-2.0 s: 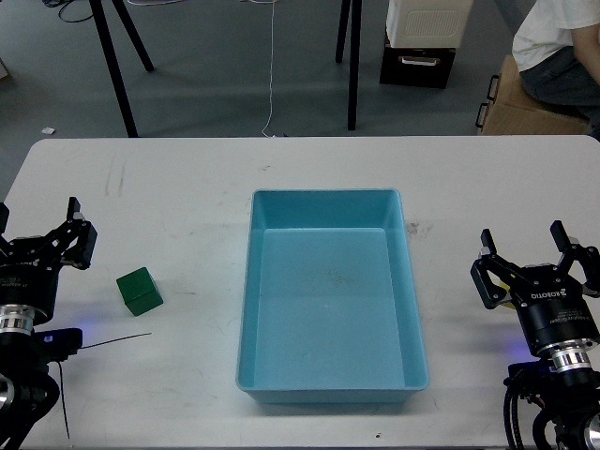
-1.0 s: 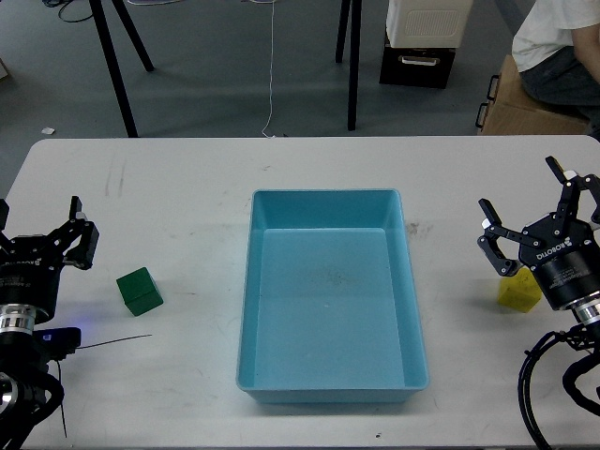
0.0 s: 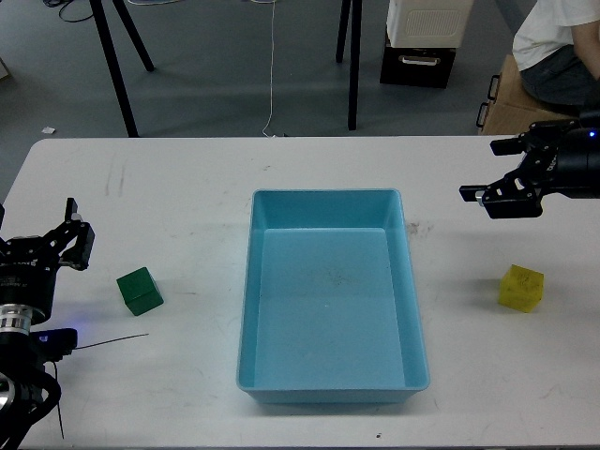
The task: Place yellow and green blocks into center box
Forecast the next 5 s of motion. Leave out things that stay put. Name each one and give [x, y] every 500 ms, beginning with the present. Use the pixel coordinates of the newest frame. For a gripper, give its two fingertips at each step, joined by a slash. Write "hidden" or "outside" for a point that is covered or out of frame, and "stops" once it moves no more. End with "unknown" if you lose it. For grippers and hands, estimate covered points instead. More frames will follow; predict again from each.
yellow block: [520, 289] [520, 289] [520, 289] [519, 286] [519, 287] [468, 228] [387, 131] [318, 244] [327, 266] [343, 280] [345, 282]
robot's left gripper: [6, 203]/[74, 201] [7, 204]/[74, 202] [7, 204]/[75, 202] [6, 205]/[74, 202] [5, 205]/[73, 202] [5, 205]/[73, 202] [4, 203]/[72, 201] outside/[54, 194] outside/[46, 181] outside outside
robot's right gripper: [452, 169]/[483, 133] [513, 277]/[537, 235] [540, 300]/[562, 257] [518, 296]/[539, 257] [501, 297]/[513, 276] [502, 239]/[505, 233] [369, 140]/[371, 133] [313, 255]/[312, 245] [326, 290]/[329, 238] [239, 182]/[267, 141] outside

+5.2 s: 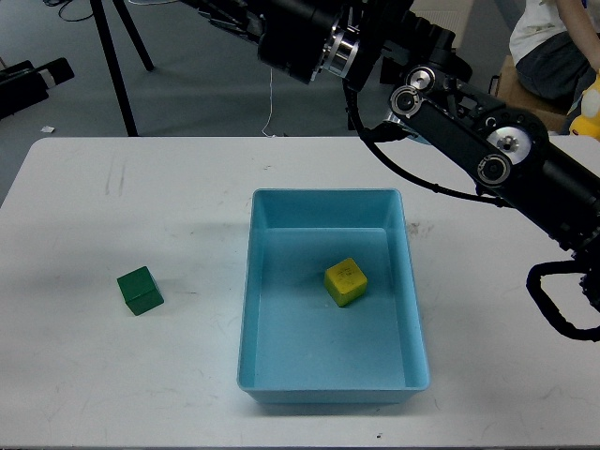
green block: [140, 291] [140, 291] [140, 291] [140, 291] [137, 289] [134, 286] [180, 239] [295, 218] [337, 248] [346, 257] [354, 267]
robot's left gripper: [41, 46]/[11, 55] [125, 181]/[85, 157] [163, 260]/[133, 221] [149, 298]/[126, 254] [156, 295]/[136, 259] [151, 290]/[148, 284] [142, 206]/[140, 203] [297, 203]/[296, 197] [347, 245]/[346, 236] [362, 261]/[359, 246] [366, 281]/[358, 241]
robot's right gripper: outside outside outside/[552, 79] outside/[598, 130] outside/[598, 137] outside/[598, 142] outside outside outside outside outside

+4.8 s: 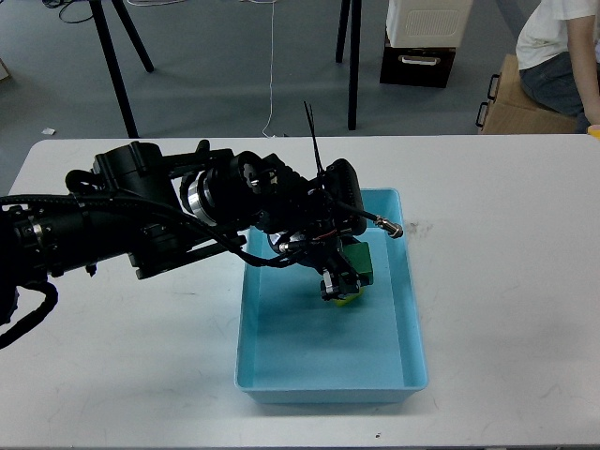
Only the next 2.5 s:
robot's left gripper: [366, 276]/[360, 243] [367, 287]/[356, 234] [414, 238]/[383, 198] [328, 49]/[306, 67] [169, 31]/[193, 82] [98, 86]/[161, 120]
robot's right gripper: outside outside outside outside/[562, 141] outside/[552, 136] outside/[526, 157]

